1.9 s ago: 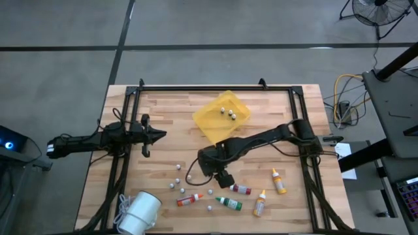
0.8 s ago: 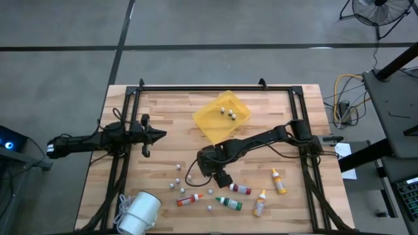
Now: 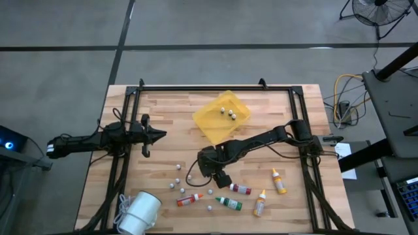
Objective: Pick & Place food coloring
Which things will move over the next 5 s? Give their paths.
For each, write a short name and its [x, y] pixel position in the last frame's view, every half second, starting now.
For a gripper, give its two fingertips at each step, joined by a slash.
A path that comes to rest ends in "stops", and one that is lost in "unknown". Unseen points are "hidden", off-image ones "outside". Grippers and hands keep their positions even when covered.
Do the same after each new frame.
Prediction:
robot's right gripper: [211, 177]/[208, 170] [211, 176]/[208, 170] [210, 174]/[209, 172] [209, 173]/[208, 171] [209, 157]/[209, 155] [215, 132]/[215, 131] [222, 116]/[222, 115] [225, 113]/[225, 112] [226, 118]/[226, 116] stops

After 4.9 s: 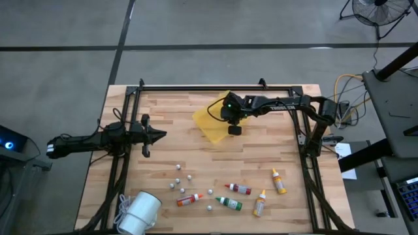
robot's right gripper: [226, 119]/[226, 118] [224, 117]/[224, 116] [224, 118]/[224, 117] [225, 119]/[225, 118] [224, 119]/[224, 116] [224, 119]/[224, 116] [222, 114]/[223, 110] [224, 115]/[225, 110] [225, 137]/[225, 131] [227, 157]/[226, 150] [227, 164]/[226, 157]

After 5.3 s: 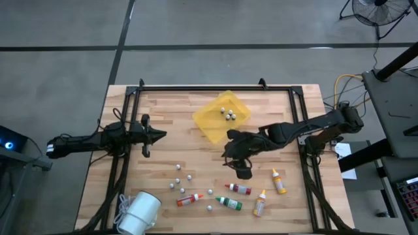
robot's right gripper: [223, 165]/[222, 158] [209, 167]/[207, 159] [207, 174]/[205, 166] [216, 186]/[212, 178] [209, 196]/[205, 188] [209, 198]/[205, 191] [212, 191]/[208, 184] [213, 191]/[209, 185] [214, 194]/[210, 188] stops

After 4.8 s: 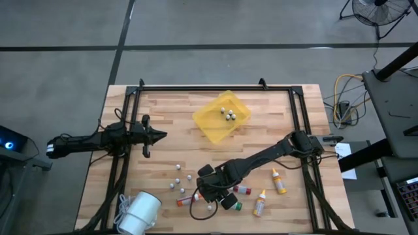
robot's right gripper: [213, 196]/[209, 190] [213, 196]/[209, 190] [211, 195]/[207, 190] [212, 195]/[208, 189] [211, 195]/[207, 190] [211, 195]/[207, 190] [210, 194]/[208, 191] [210, 193]/[208, 192] [209, 188]/[208, 187] [208, 176]/[207, 174] [210, 160]/[210, 158]

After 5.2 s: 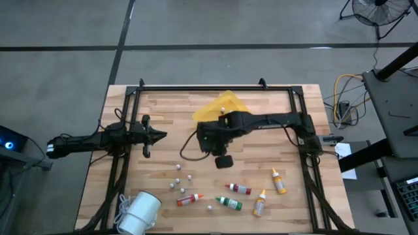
robot's right gripper: [212, 153]/[211, 151] [218, 136]/[218, 134] [226, 125]/[226, 123] [227, 114]/[228, 113] [231, 113]/[232, 112] [230, 117]/[231, 116] [230, 120]/[231, 119] stops

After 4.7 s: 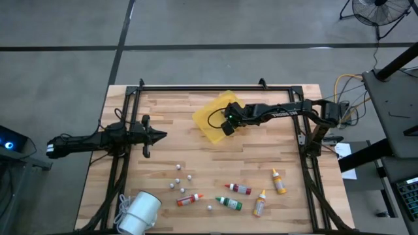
robot's right gripper: [232, 121]/[233, 120] [230, 121]/[231, 120] [230, 120]/[231, 119] [230, 120]/[232, 119] [230, 120]/[232, 119] [230, 120]/[232, 118] [228, 116]/[230, 115] [228, 118]/[230, 115] [227, 128]/[228, 125] [224, 142]/[224, 140] [218, 150]/[218, 150]

